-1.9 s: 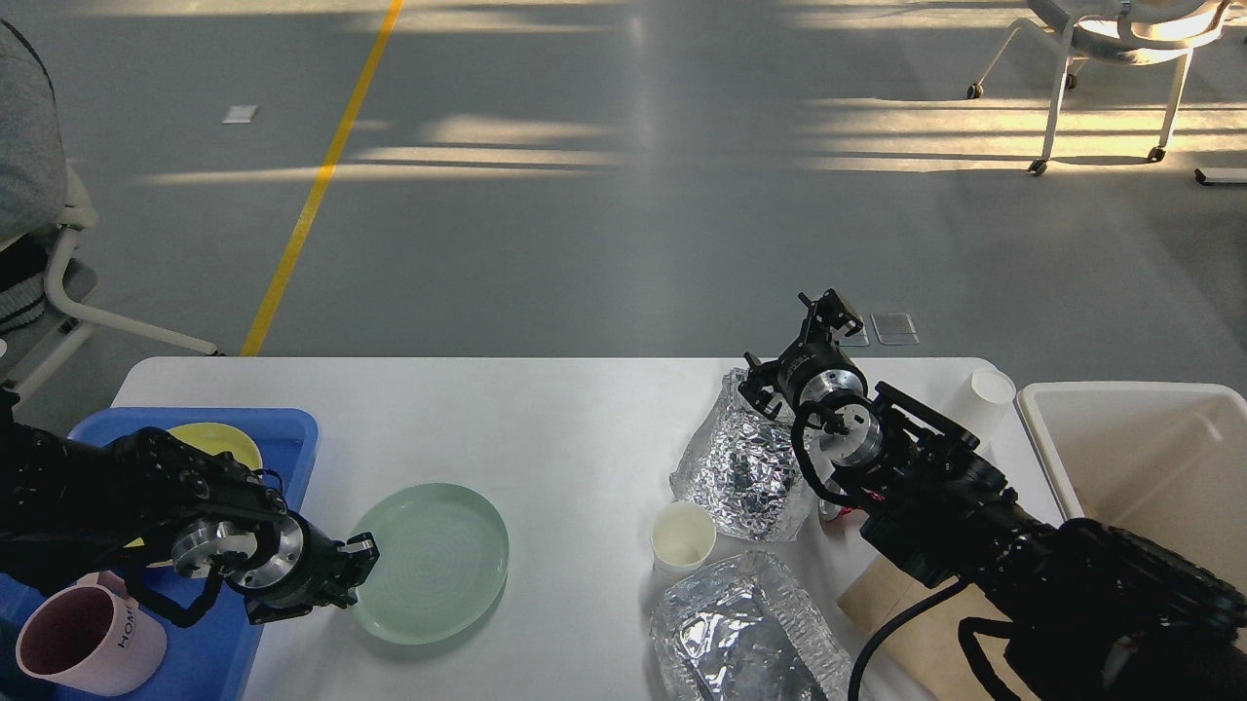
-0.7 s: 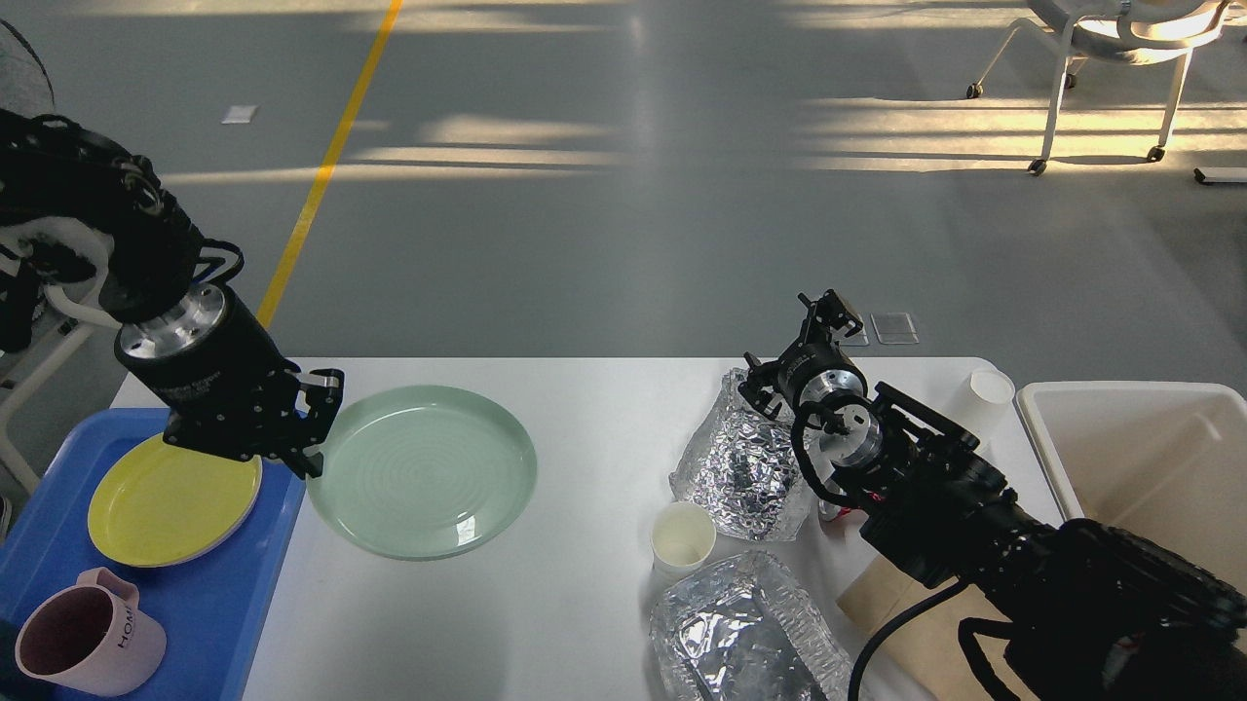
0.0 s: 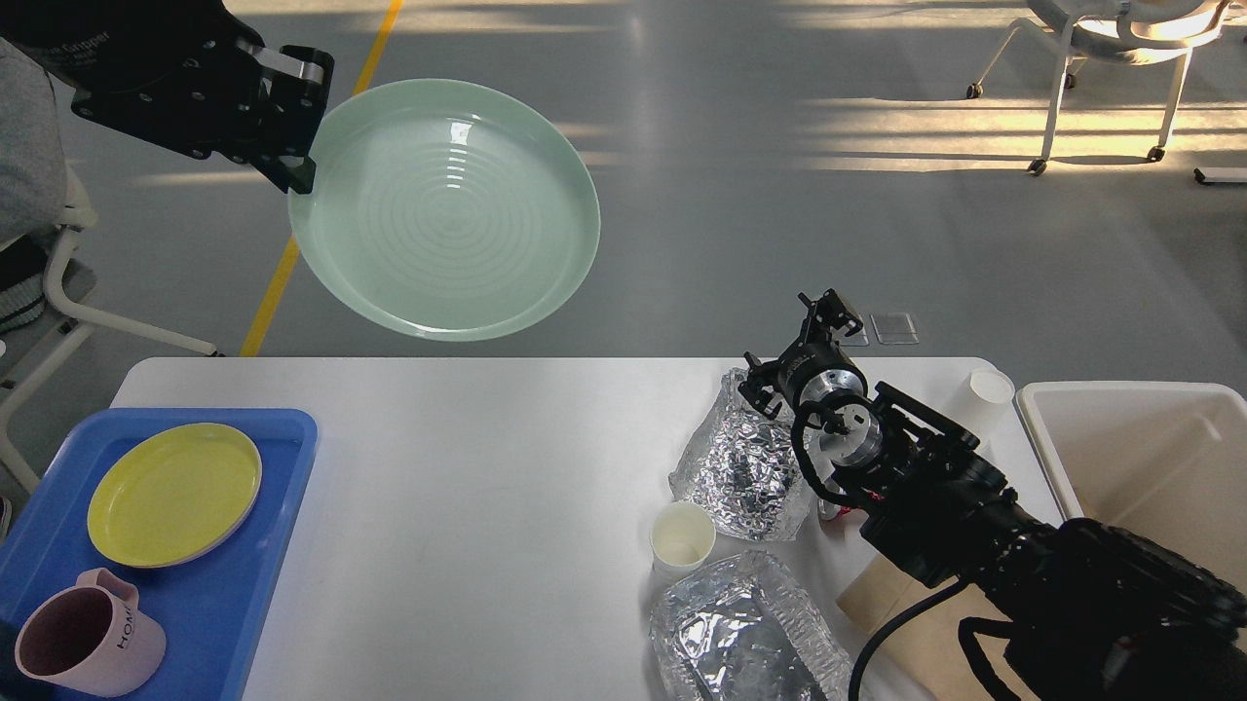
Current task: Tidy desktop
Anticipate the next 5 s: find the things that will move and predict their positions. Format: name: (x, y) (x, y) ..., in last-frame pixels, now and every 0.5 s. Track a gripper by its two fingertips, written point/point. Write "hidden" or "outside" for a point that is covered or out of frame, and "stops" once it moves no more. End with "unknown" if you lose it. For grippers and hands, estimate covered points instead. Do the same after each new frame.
pale green plate: (444, 210) (382, 172) (211, 318) (110, 405) (117, 437) (143, 469) (170, 489) stops
robot's left gripper: (305, 176)/(305, 176) (220, 147)/(220, 147) (44, 392)/(44, 392) outside outside (57, 496)/(49, 501) (90, 484)/(31, 520) (113, 427)/(44, 477) (238, 352)/(130, 379) (308, 105)/(169, 107) (333, 71)/(181, 60)

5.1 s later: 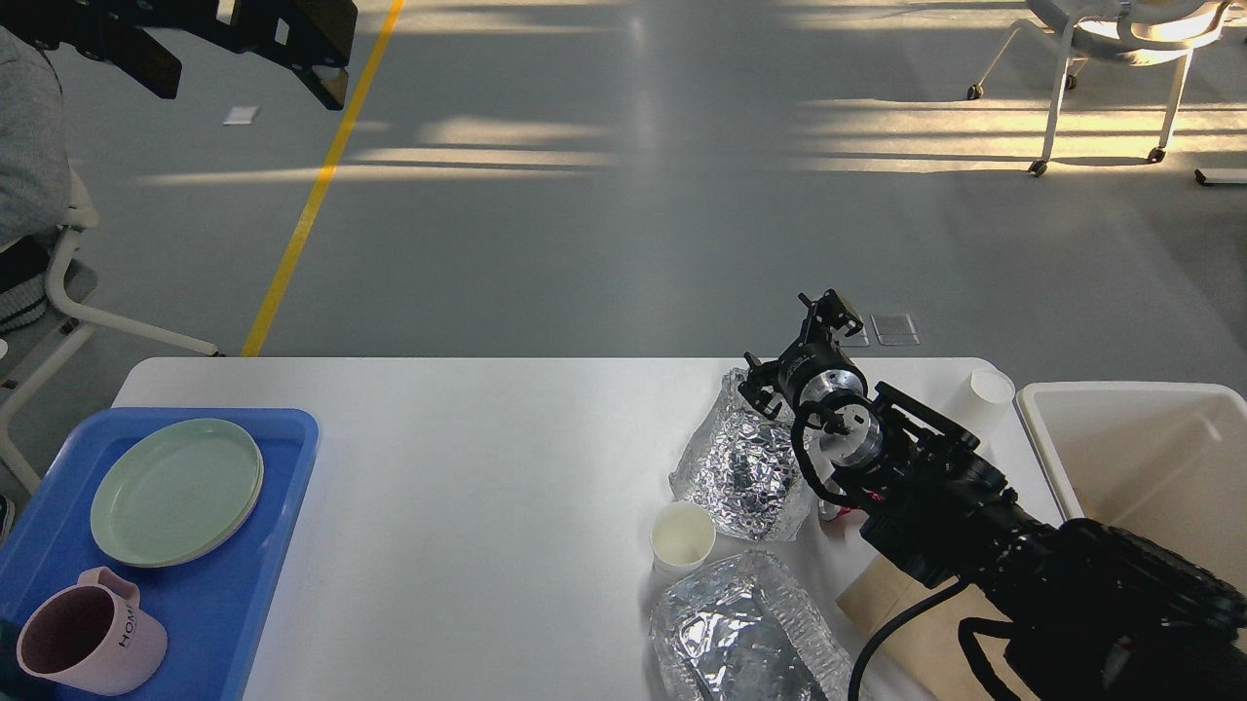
robot's left gripper: (339, 92)/(192, 82) (322, 25)/(222, 50) outside/(177, 14) outside/(200, 69) (205, 10)/(243, 103) (251, 86)/(292, 167) (253, 197)/(322, 248) (249, 235)/(325, 273) (265, 250)/(343, 281) (268, 257)/(345, 289) (277, 260)/(355, 292)

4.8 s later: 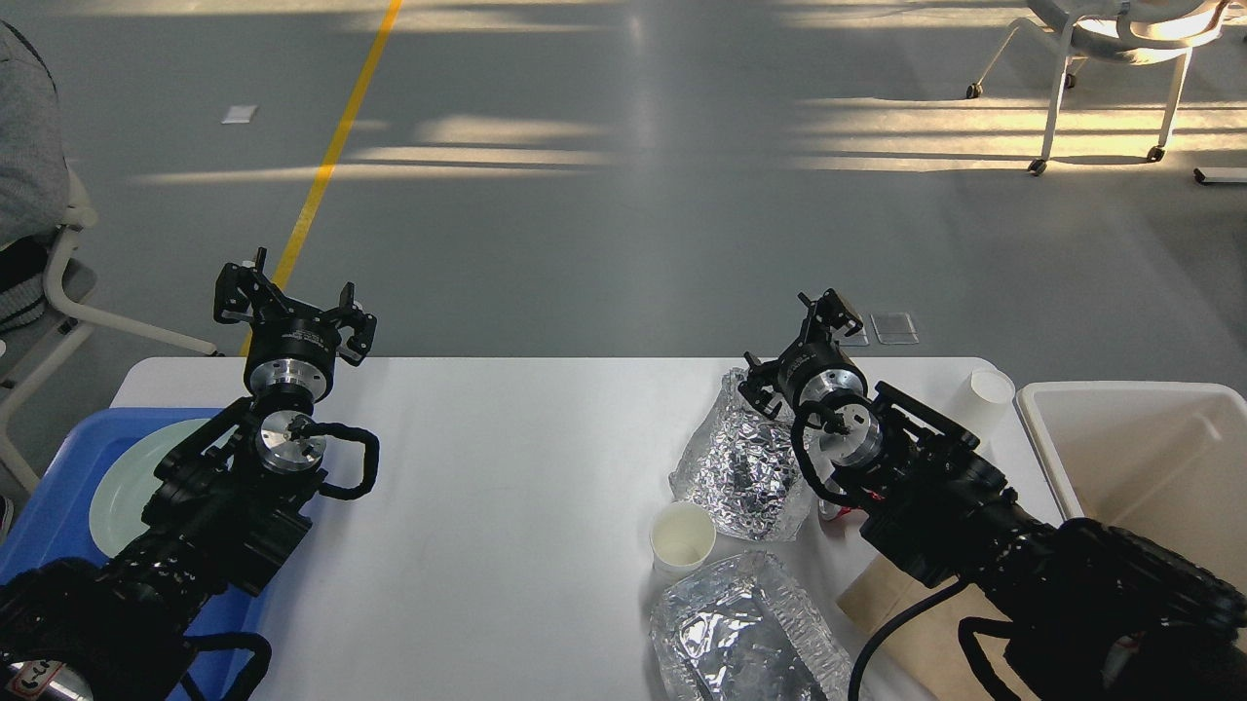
robot's right gripper: (802, 297)/(753, 351) (802, 297)/(753, 351) (802, 298)/(753, 351) (802, 298)/(753, 351) (802, 297)/(753, 351) (797, 298)/(748, 351) (808, 286)/(759, 339) (836, 284)/(786, 337) (837, 274)/(787, 328) (911, 219)/(856, 276) (822, 169)/(811, 245)

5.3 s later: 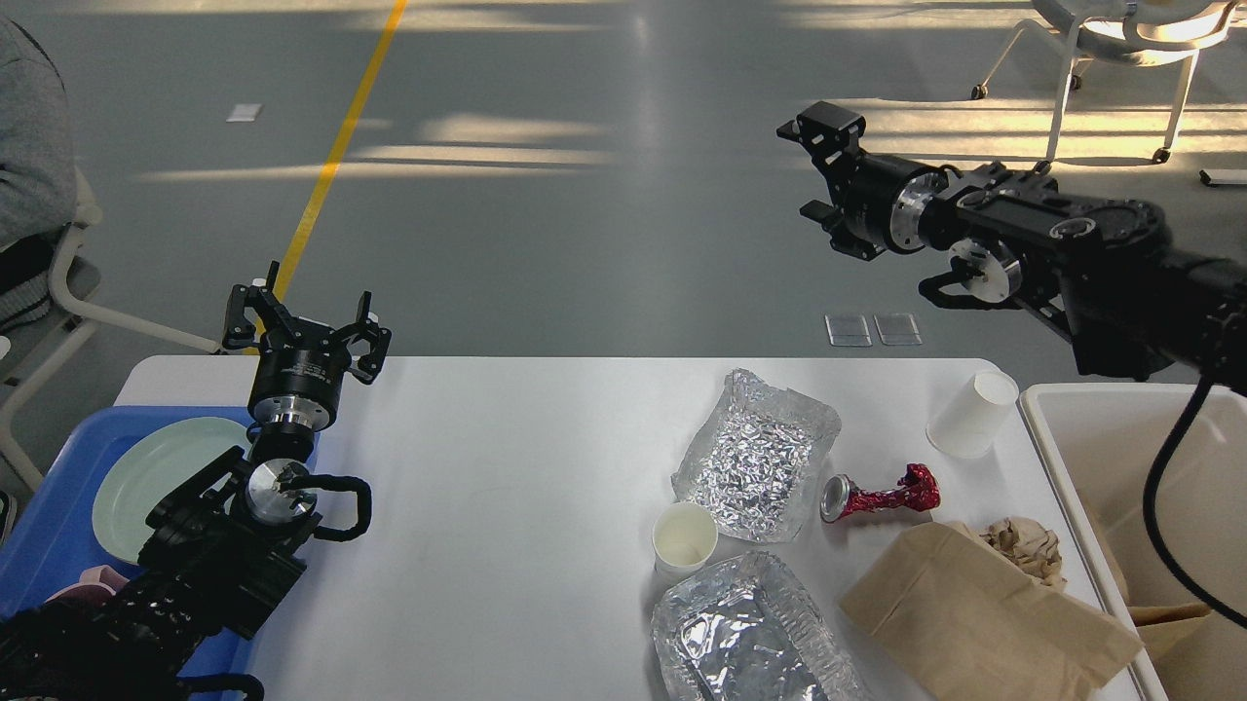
robot's right gripper: (785, 126)/(806, 200) (769, 12)/(833, 71) outside/(800, 1) outside outside (764, 62)/(873, 78) (804, 309)/(895, 317) (905, 423)/(994, 421) (952, 498)/(1044, 499) (939, 540)/(1027, 538) (958, 563)/(968, 563)

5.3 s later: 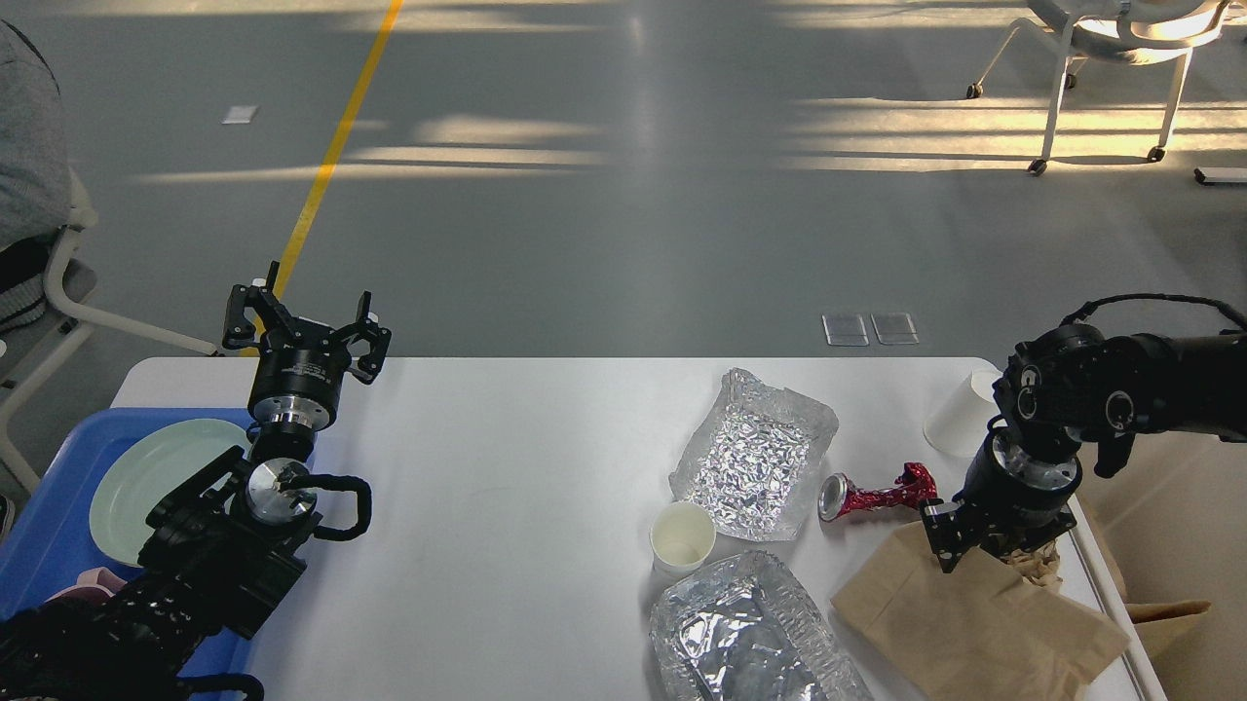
flat brown paper bag: (976, 623) (932, 534) (928, 323) (923, 139) (1005, 184) (1087, 228) (1231, 363) (1213, 445) (1152, 511) (1119, 553) (1118, 553)
robot's right gripper: (963, 567)/(963, 567) (978, 553)/(978, 553) (988, 335)/(988, 335) (942, 2)/(942, 2) outside (1140, 164)/(1140, 164) outside outside outside (1072, 213)/(1184, 224) outside

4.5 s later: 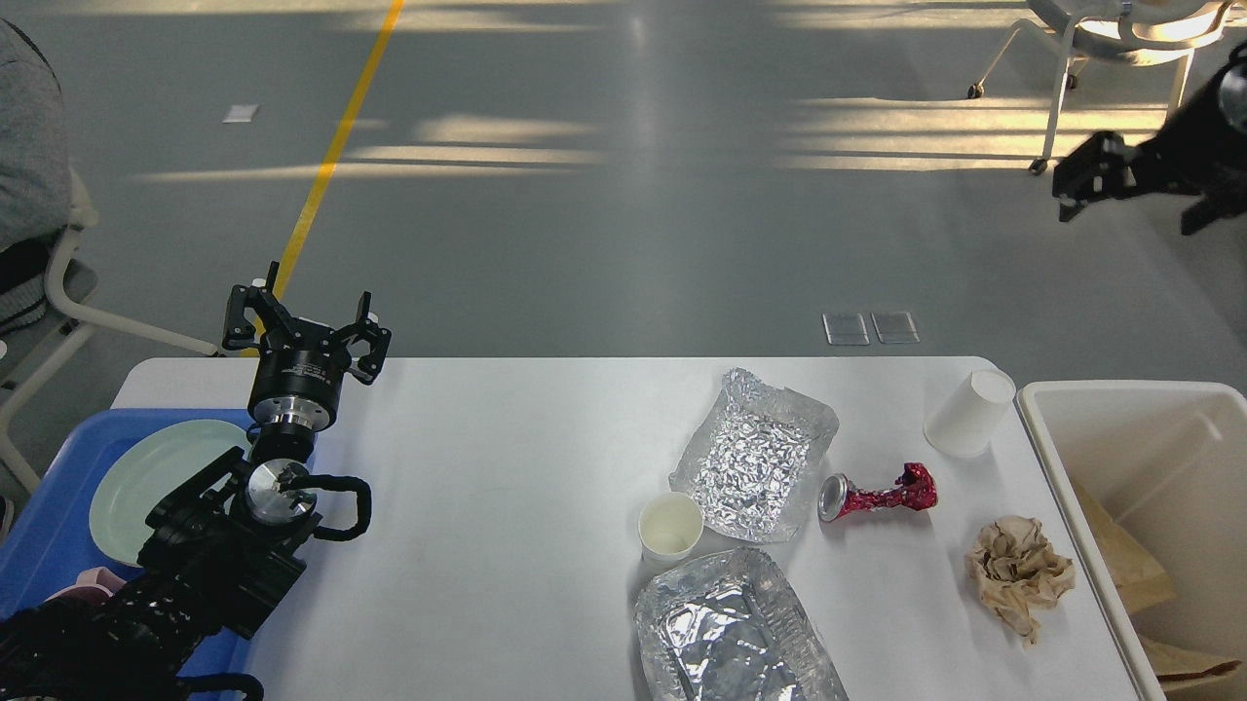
crumpled brown paper ball: (1019, 571) (1019, 571) (1019, 571) (1019, 571) (1019, 571) (1016, 572) (1007, 574) (1010, 553) (1045, 411) (1066, 271) hidden
robot's right gripper: (1069, 211)/(1180, 223) outside outside/(1010, 10) (940, 366)/(1030, 385) (997, 526)/(1084, 534) (985, 550)/(1064, 559) (1009, 572)/(1009, 572) (1011, 561)/(1011, 561) (1060, 444)/(1060, 444) (1027, 101)/(1027, 101) outside

